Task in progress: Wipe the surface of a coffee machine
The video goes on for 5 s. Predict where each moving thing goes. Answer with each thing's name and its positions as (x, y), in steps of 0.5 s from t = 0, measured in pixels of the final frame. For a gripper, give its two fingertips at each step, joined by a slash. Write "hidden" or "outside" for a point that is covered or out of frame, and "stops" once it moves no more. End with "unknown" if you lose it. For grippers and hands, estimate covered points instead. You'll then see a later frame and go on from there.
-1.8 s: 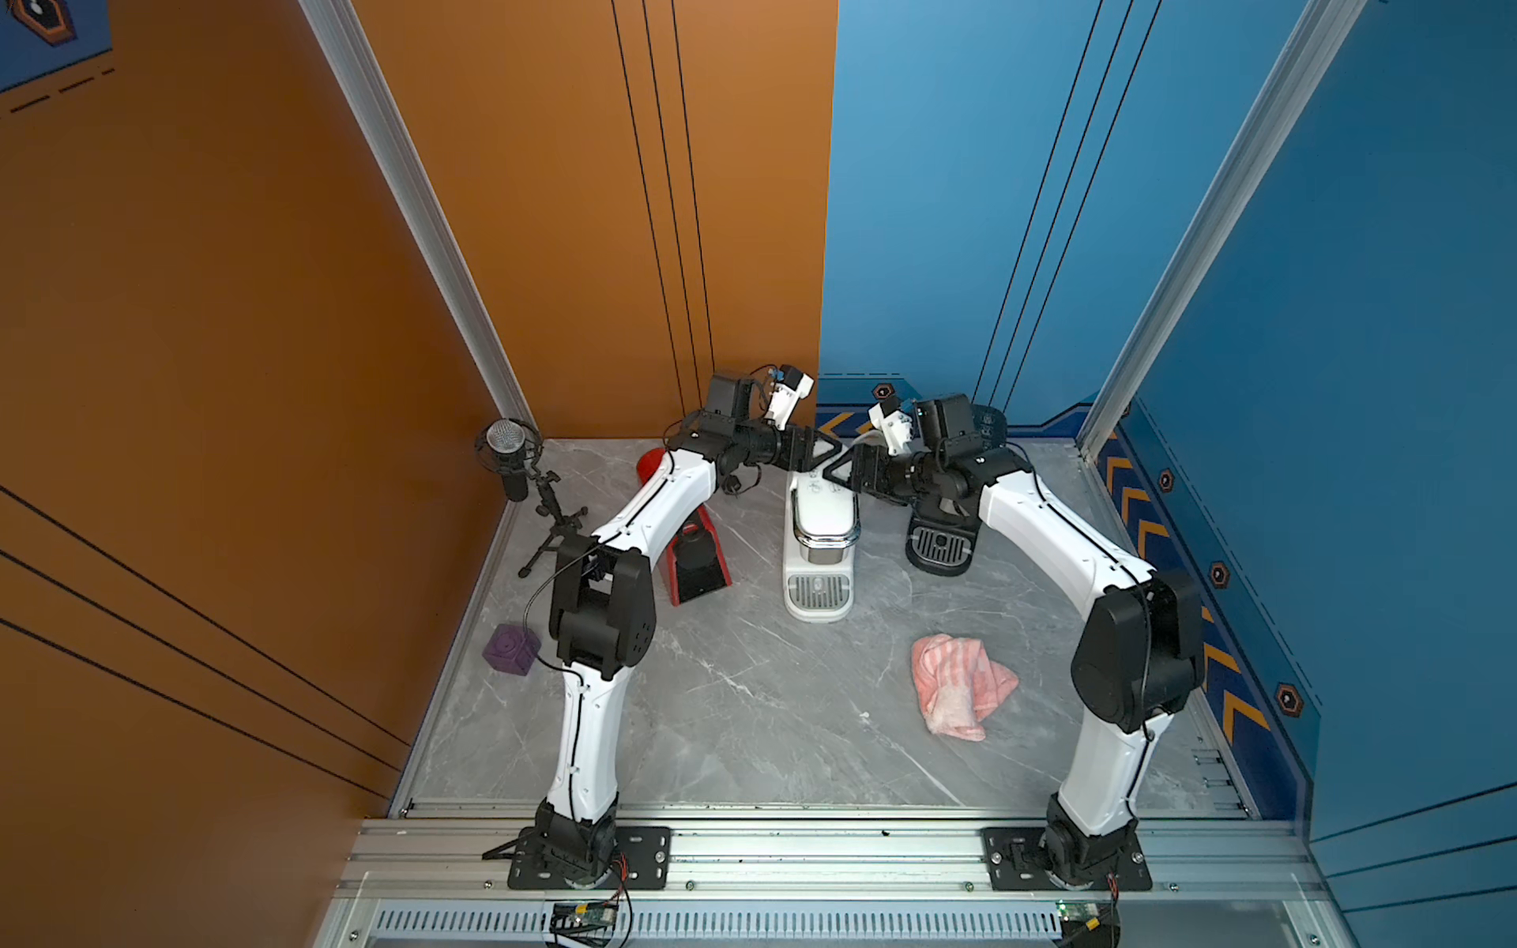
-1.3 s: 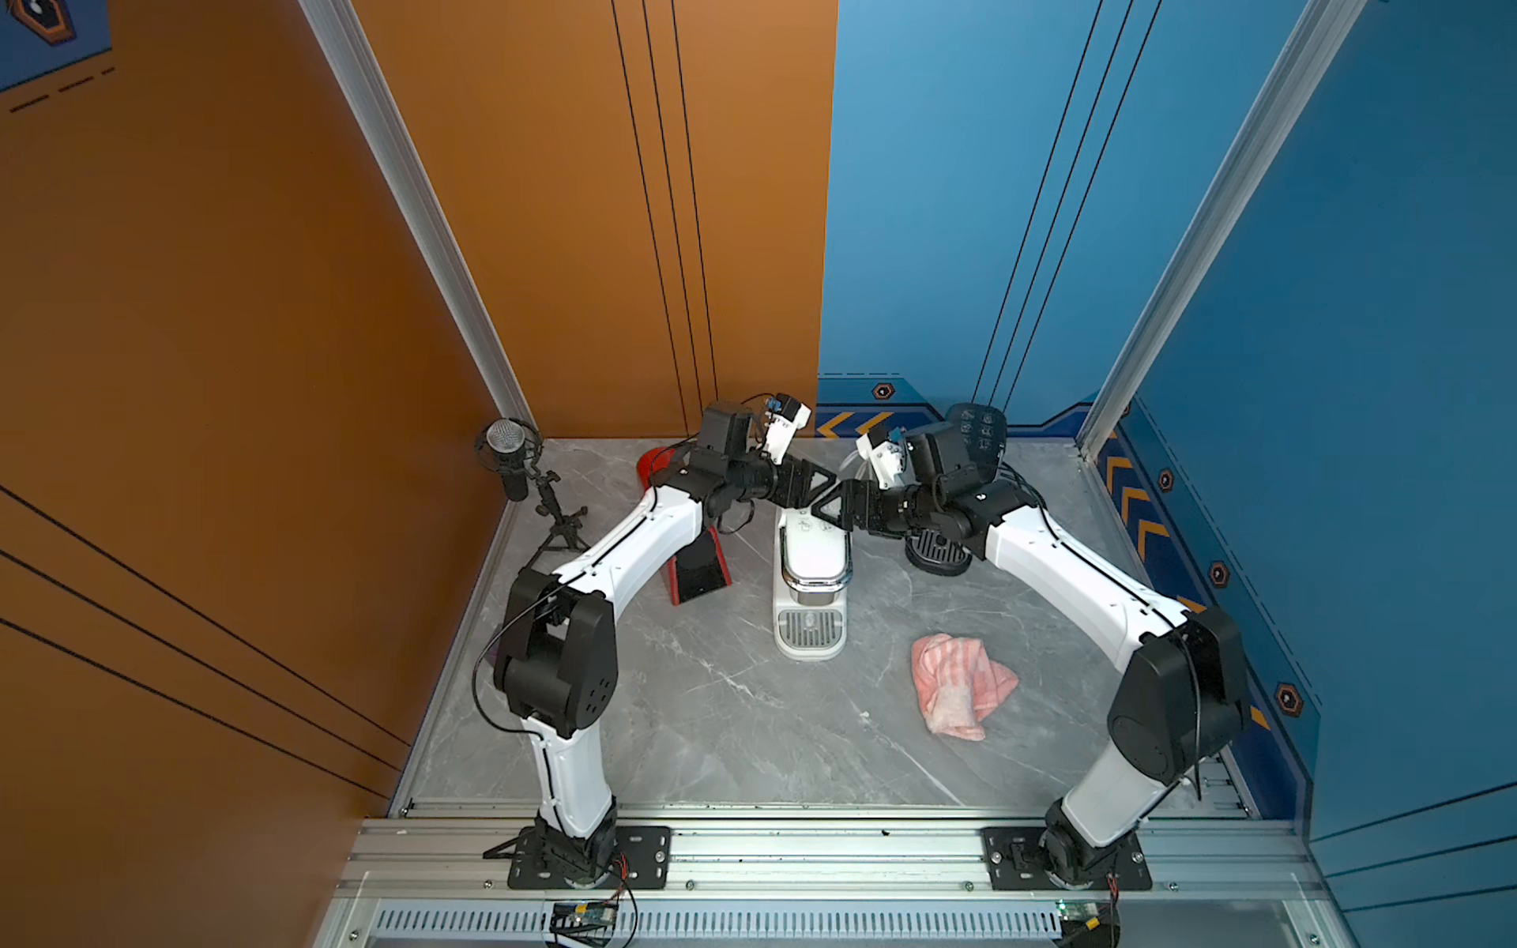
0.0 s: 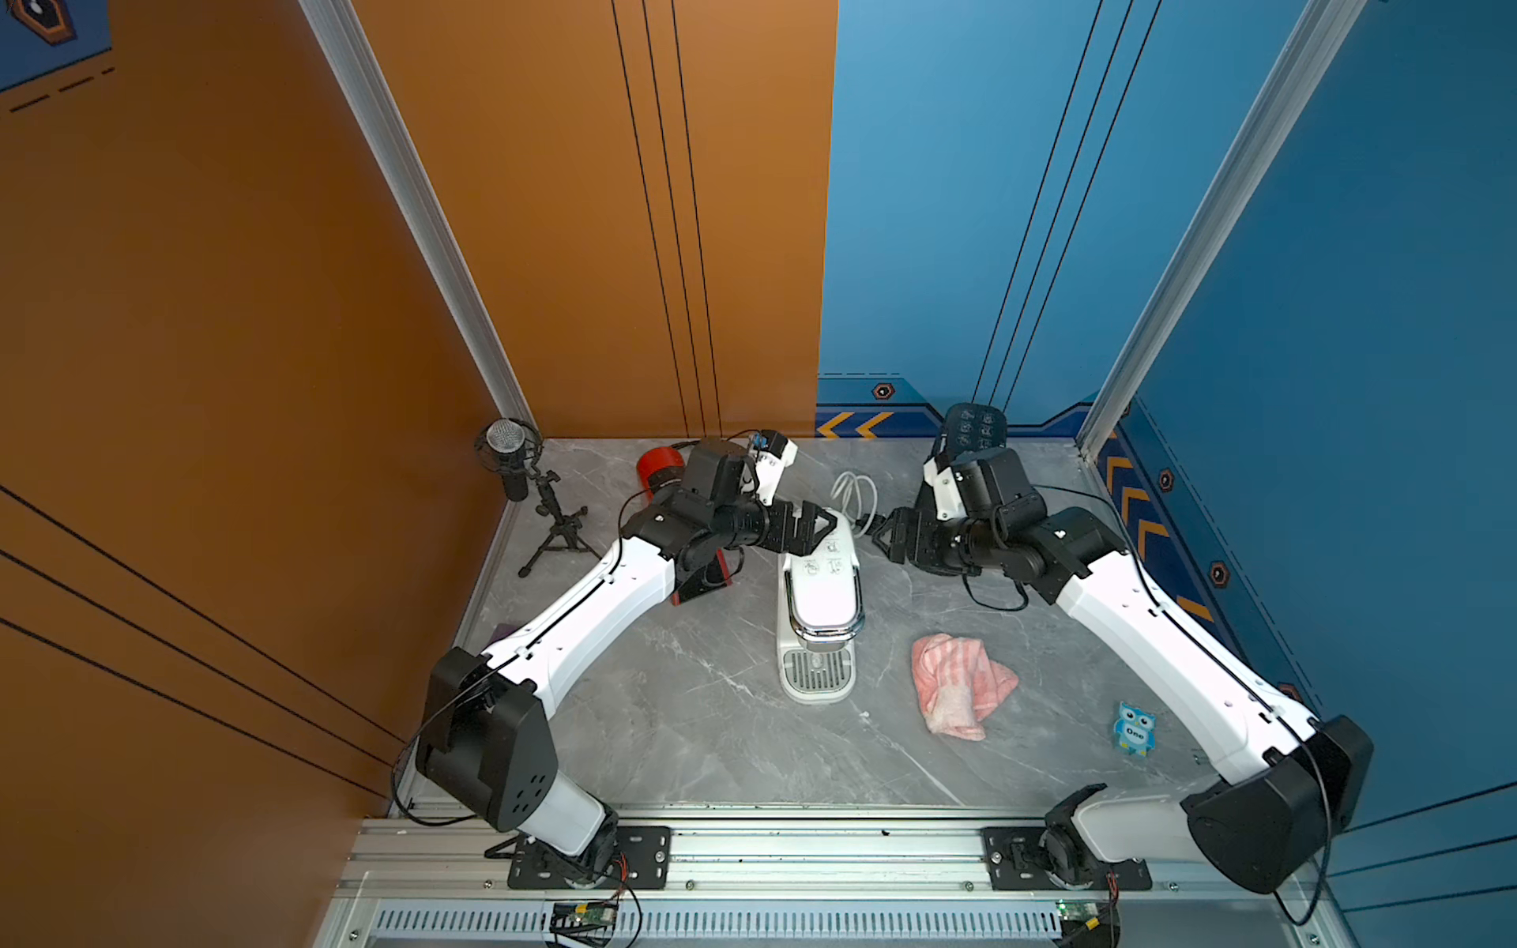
pink cloth: (958, 685) (958, 685) (958, 685) (958, 685) (956, 687) (960, 683) (948, 619) (853, 566) (811, 557) (794, 495) (799, 569)
robot's left gripper: (787, 509)/(834, 521) (760, 553)/(813, 556) (740, 613)/(793, 613) (746, 613)/(799, 612) (752, 606)/(805, 607) (744, 604)/(796, 606) (729, 595)/(782, 594) (707, 589)/(763, 577) stops
robot's right gripper: (876, 536)/(924, 546) (962, 629)/(1023, 657) (949, 674)/(1007, 704) (945, 662)/(1000, 694) (934, 679)/(994, 700) (959, 686)/(969, 690) (949, 622)/(956, 624) (859, 568)/(867, 566) (817, 560)/(825, 557) (795, 503)/(802, 502) (799, 571)/(807, 569)

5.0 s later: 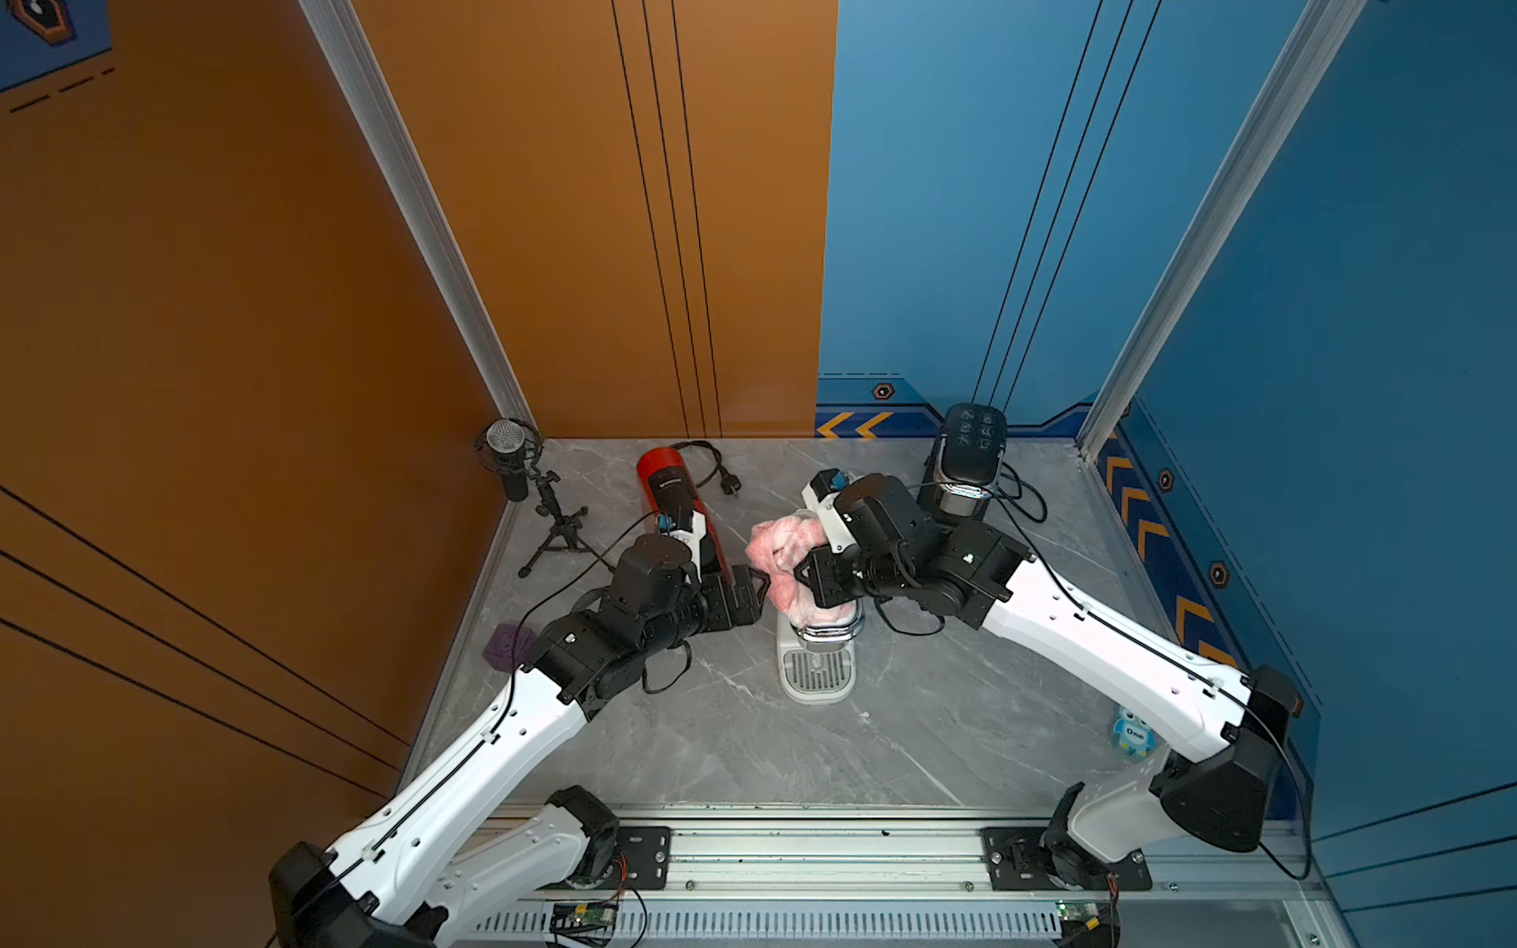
pink cloth: (799, 569) (802, 505) (821, 532) (848, 538) (875, 517) (901, 564) (898, 557) (887, 609) (891, 596) (895, 583) (899, 577)
robot's left gripper: (711, 587)/(767, 578) (712, 587)/(768, 578) (727, 565)/(783, 559) (740, 558)/(797, 551) (760, 549)/(817, 542) (781, 512)/(837, 504) (805, 516)/(861, 511) (809, 518)/(866, 516) (815, 526)/(871, 529) (829, 529)/(883, 537) (812, 525)/(866, 530)
robot's right gripper: (799, 571)/(807, 569) (802, 495)/(809, 494) (838, 554)/(845, 553) (818, 537)/(825, 536) (890, 528)/(897, 529) (898, 565)/(903, 566) (886, 558)/(890, 560) (870, 610)/(876, 612) (871, 617)/(877, 618) (883, 571)/(889, 573) (884, 644)/(890, 646)

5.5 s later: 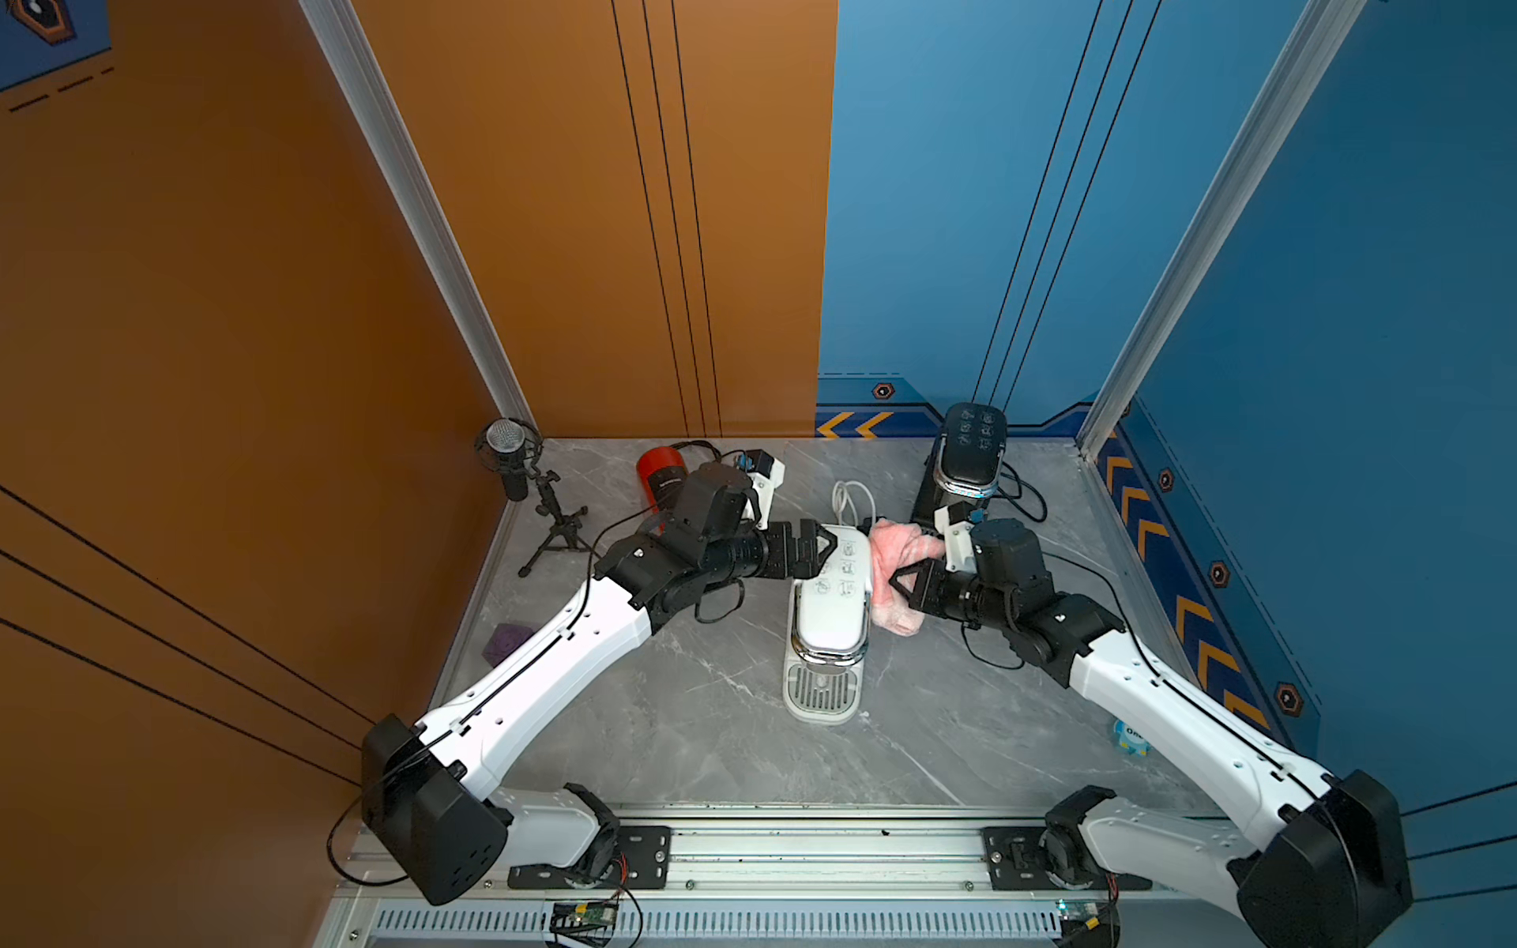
white coffee machine: (827, 621) (827, 621) (827, 621) (827, 621) (827, 621) (827, 621) (827, 621) (827, 621) (827, 621) (851, 628) (865, 628)
pink cloth: (903, 574) (891, 656) (905, 664) (928, 568) (852, 557) (821, 565) (791, 555) (769, 546) (775, 587) (787, 623) (799, 611)
robot's left gripper: (781, 540)/(836, 542) (757, 584)/(813, 584) (747, 597)/(803, 597) (751, 560)/(802, 561) (800, 549)/(845, 549) (835, 533)/(847, 531) (809, 523)/(816, 522) (767, 514)/(775, 510) (782, 560)/(791, 558) (795, 605)/(805, 604) (797, 582)/(806, 580)
robot's right gripper: (890, 577)/(896, 579) (885, 660)/(891, 662) (902, 667)/(909, 669) (917, 563)/(923, 563) (839, 559)/(842, 559) (811, 568)/(814, 567) (811, 566)/(831, 562) (858, 577)/(899, 578) (841, 554)/(886, 555) stops

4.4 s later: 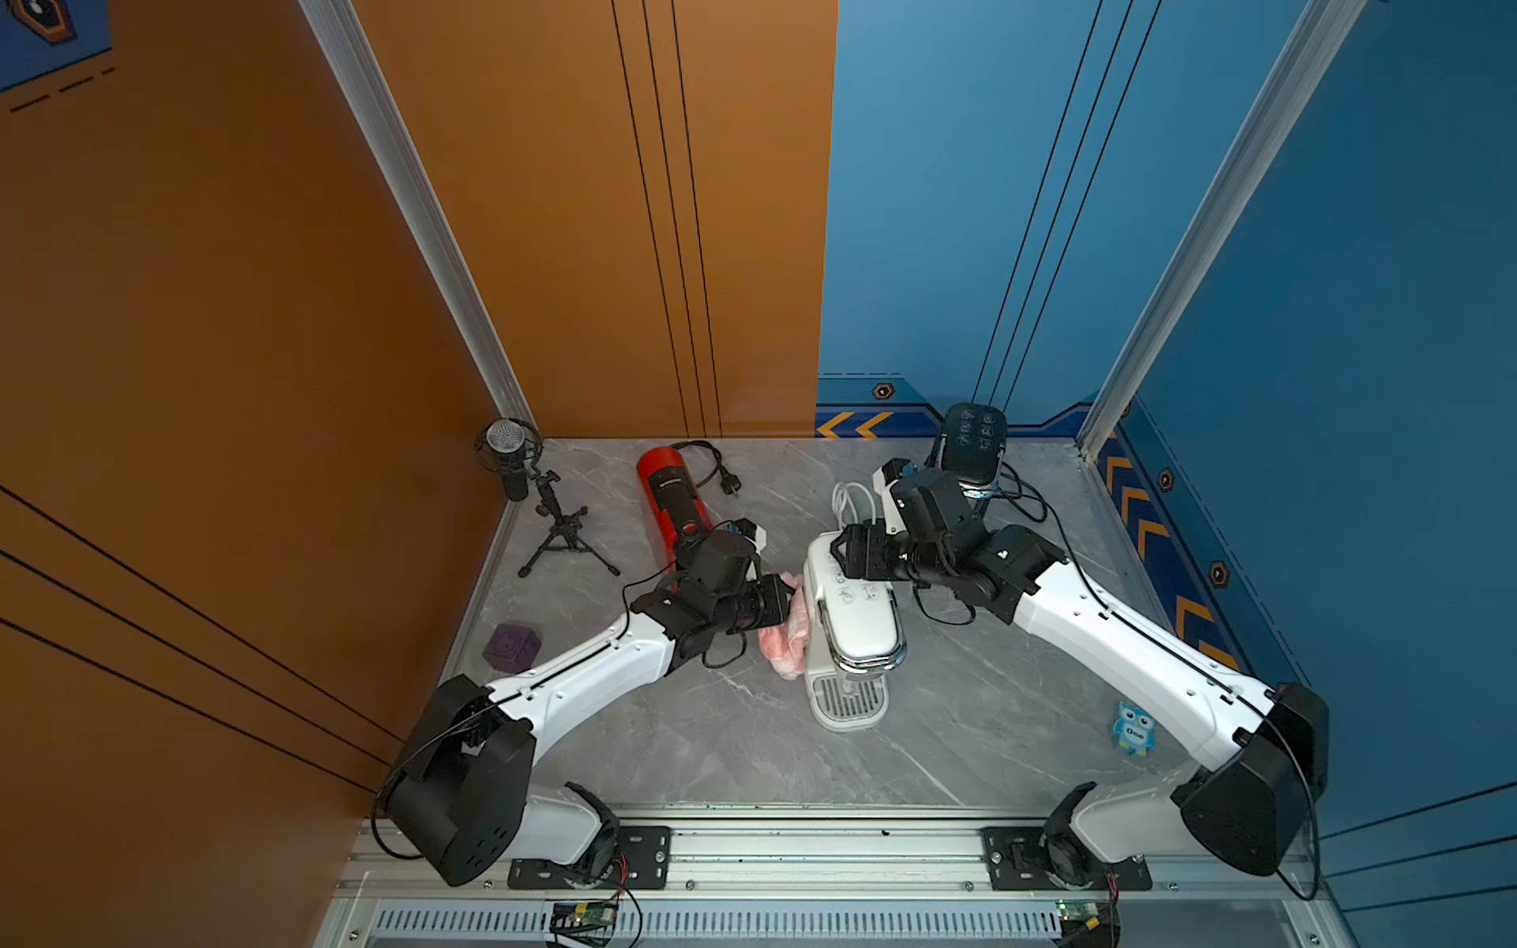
pink cloth: (785, 626) (796, 614) (793, 615) (799, 661) (804, 656) (794, 597) (791, 523) (826, 493) (847, 507) (841, 522) (836, 525)
robot's left gripper: (790, 598)/(799, 596) (794, 601)/(803, 600) (787, 564)/(797, 561) (789, 631)/(799, 629) (793, 624)/(803, 622) (797, 567)/(806, 564) (771, 498)/(781, 496) (841, 461)/(850, 458) (840, 498)/(848, 494) (835, 515)/(843, 512) (837, 513)/(844, 511)
robot's right gripper: (833, 548)/(878, 549) (838, 551)/(882, 551) (851, 558)/(895, 559) (852, 561)/(895, 562) (853, 570)/(895, 569) (854, 575)/(895, 575) (860, 582)/(901, 581) (878, 612)/(920, 609) stops

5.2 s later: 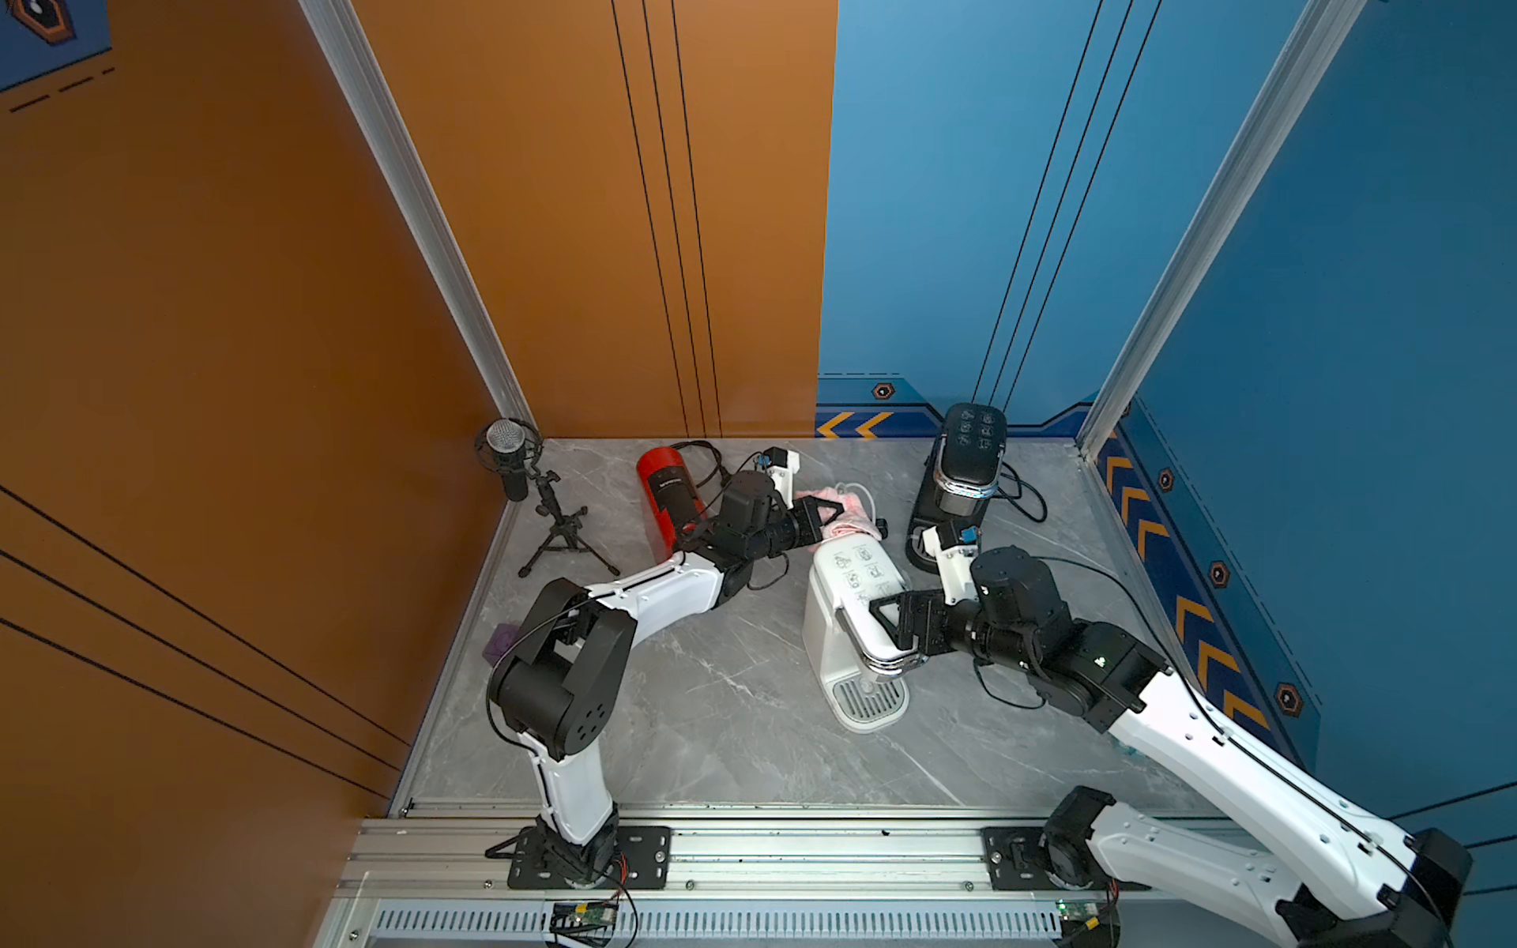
pink cloth: (834, 524) (824, 539) (814, 568) (810, 585) (809, 585) (808, 585) (812, 553) (836, 531) (812, 570) (815, 561) (813, 548)
robot's left gripper: (834, 511)/(841, 509) (833, 519)/(840, 517) (821, 561)/(829, 559) (816, 567)/(824, 565) (818, 506)/(825, 504) (813, 563)/(821, 561) (810, 556)/(819, 554) (830, 490)/(838, 489) (815, 552)/(824, 551) (812, 570)/(820, 568) (832, 508)/(841, 508)

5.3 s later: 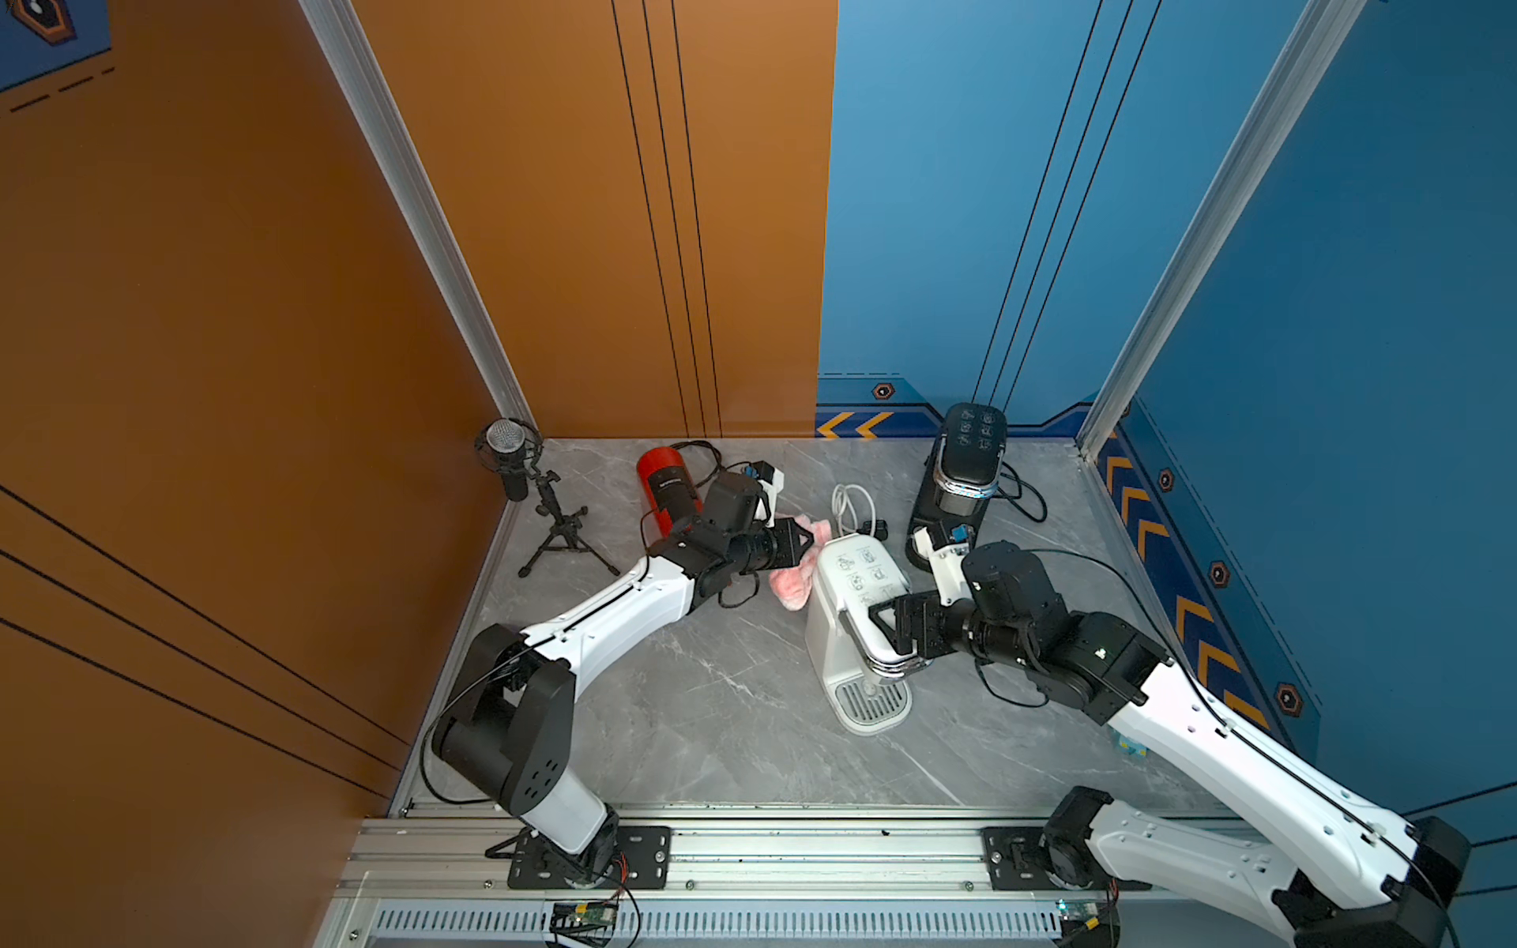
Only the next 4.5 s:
pink cloth: (801, 562) (796, 526) (839, 540) (846, 552) (916, 635) (925, 683) (913, 694) stops
robot's left gripper: (805, 539)/(814, 538) (803, 494)/(811, 494) (849, 509)/(856, 509) (859, 519)/(866, 520) (815, 527)/(863, 532) (828, 578)/(885, 602) (819, 568)/(876, 590) stops
robot's right gripper: (872, 612)/(917, 603) (882, 587)/(928, 572) (828, 567)/(869, 551) (837, 562)/(839, 562) (906, 615)/(911, 614) (909, 714)/(913, 712) (917, 692)/(922, 691) (916, 701)/(921, 700) (921, 688)/(925, 687) (906, 687)/(910, 688)

